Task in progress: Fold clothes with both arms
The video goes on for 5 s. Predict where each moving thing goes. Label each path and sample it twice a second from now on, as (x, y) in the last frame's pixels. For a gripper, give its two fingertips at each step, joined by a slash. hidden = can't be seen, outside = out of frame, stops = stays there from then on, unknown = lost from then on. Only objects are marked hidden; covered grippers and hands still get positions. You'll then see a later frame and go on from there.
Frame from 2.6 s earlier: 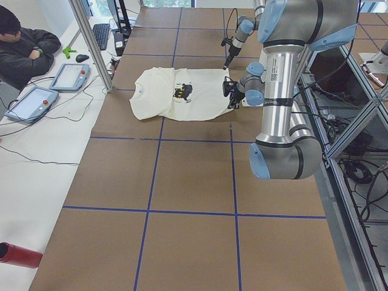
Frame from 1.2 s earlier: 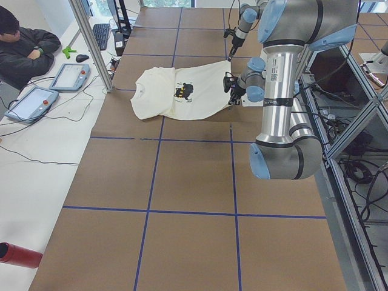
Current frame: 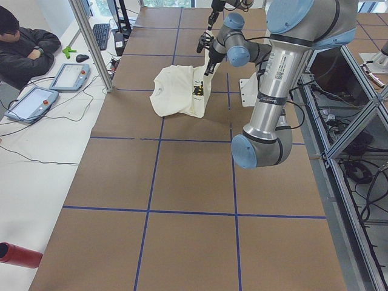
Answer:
robot's left gripper: (210, 75)/(210, 75) (181, 82)/(181, 81) (163, 95)/(163, 95) (155, 107)/(156, 106) (156, 109)/(156, 109) (161, 109)/(166, 100) (184, 113)/(188, 102) (195, 118)/(197, 111) (200, 118)/(202, 111) stops
robot's right gripper: (212, 31)/(212, 31) (189, 36)/(189, 36) (177, 49)/(177, 49) (173, 57)/(173, 57) (172, 61)/(173, 60) (168, 58)/(172, 52) (167, 56)/(171, 49) stops

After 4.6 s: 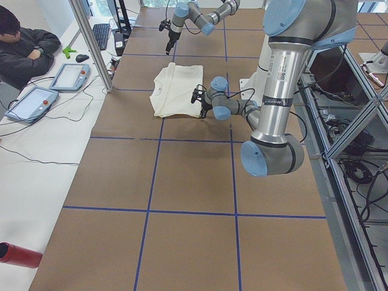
cream T-shirt with black print: (178, 91) (177, 91) (176, 91) (172, 95) (165, 101) (158, 108) (157, 109) (157, 109) (157, 109) (157, 109) (162, 106)
robot's left gripper: (200, 118)/(202, 113) (200, 117)/(201, 113) (198, 115)/(198, 114) (172, 126)/(173, 125) (139, 130)/(140, 130) (122, 125)/(123, 124) (123, 123)/(131, 115) (128, 122)/(137, 112) stops
robot's right gripper: (168, 55)/(172, 48) (168, 55)/(172, 48) (168, 55)/(172, 48) (168, 55)/(172, 48) (169, 54)/(173, 47) (172, 55)/(176, 49) (174, 63)/(179, 58) (170, 80)/(175, 75) (174, 89)/(178, 85) (177, 92)/(180, 88) (178, 92)/(181, 89)

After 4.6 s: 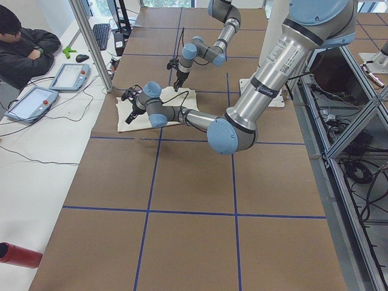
cream T-shirt with black print: (157, 109) (164, 104) (171, 99) (177, 95) stops
robot's left gripper: (128, 123)/(138, 113) (129, 123)/(138, 113) (129, 122)/(138, 112) (129, 121)/(138, 111) (132, 119)/(141, 109) (151, 116)/(160, 105) (165, 114)/(173, 103) stops
robot's right gripper: (177, 92)/(181, 88) (179, 91)/(180, 90) (182, 86)/(182, 86) (198, 78)/(198, 78) (202, 76)/(203, 74) (205, 73)/(206, 66) (210, 80)/(209, 72) (212, 83)/(208, 76) (217, 85)/(213, 79) (216, 84)/(214, 81) (214, 82)/(213, 82)

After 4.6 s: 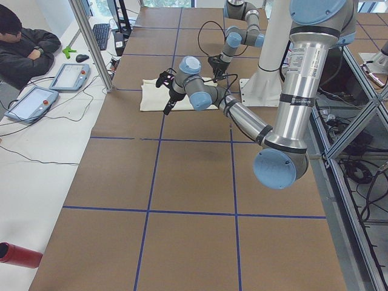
robot's left gripper: (166, 114)/(174, 102) (166, 113)/(174, 102) (166, 113)/(174, 101) (166, 113)/(174, 102) (169, 110)/(176, 98) (187, 101)/(190, 87) (208, 97)/(205, 84) (219, 99)/(216, 91) (221, 104)/(217, 97) stops
robot's right gripper: (215, 83)/(214, 82) (212, 81)/(212, 81) (211, 73)/(211, 73) (217, 74)/(216, 73) (212, 72)/(211, 66) (203, 62)/(204, 58) (199, 54)/(202, 52) stops

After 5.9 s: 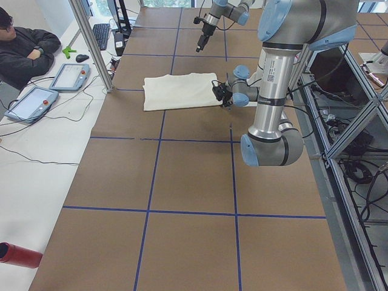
robot's left gripper: (221, 106)/(217, 99) (221, 106)/(217, 99) (221, 105)/(217, 98) (219, 102)/(219, 101) (219, 100)/(218, 100) stops
robot's right gripper: (197, 53)/(201, 51) (197, 53)/(201, 51) (197, 53)/(201, 51) (197, 53)/(201, 51) (199, 59)/(205, 56) (202, 72)/(208, 68) (205, 77)/(211, 73) (208, 79)/(214, 75) (209, 80)/(214, 76) (208, 80)/(213, 77) (208, 80)/(212, 78)

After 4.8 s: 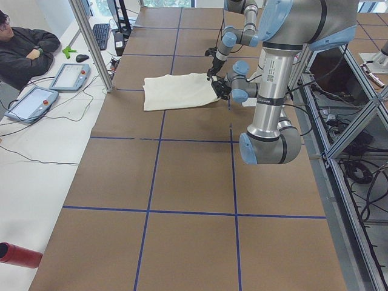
cream T-shirt with black print: (181, 92) (181, 92) (185, 90) (194, 87) (198, 86) (194, 89) (191, 90) (187, 91) (184, 93) stops
robot's left gripper: (218, 97)/(218, 97) (218, 97)/(218, 97) (218, 95)/(218, 95) (225, 77)/(225, 77) (228, 74)/(228, 73) (210, 77)/(210, 77) (191, 83)/(191, 83) (185, 89)/(185, 89) (184, 91)/(184, 91) (185, 92)/(185, 92) (188, 93)/(187, 85)
robot's right gripper: (208, 80)/(212, 77) (209, 79)/(210, 78) (209, 78)/(210, 78) (216, 63)/(216, 63) (222, 57)/(222, 57) (207, 63)/(207, 62) (191, 68)/(192, 68) (181, 74)/(181, 74) (176, 75)/(176, 75) (172, 79)/(173, 78) (167, 78)/(172, 73)

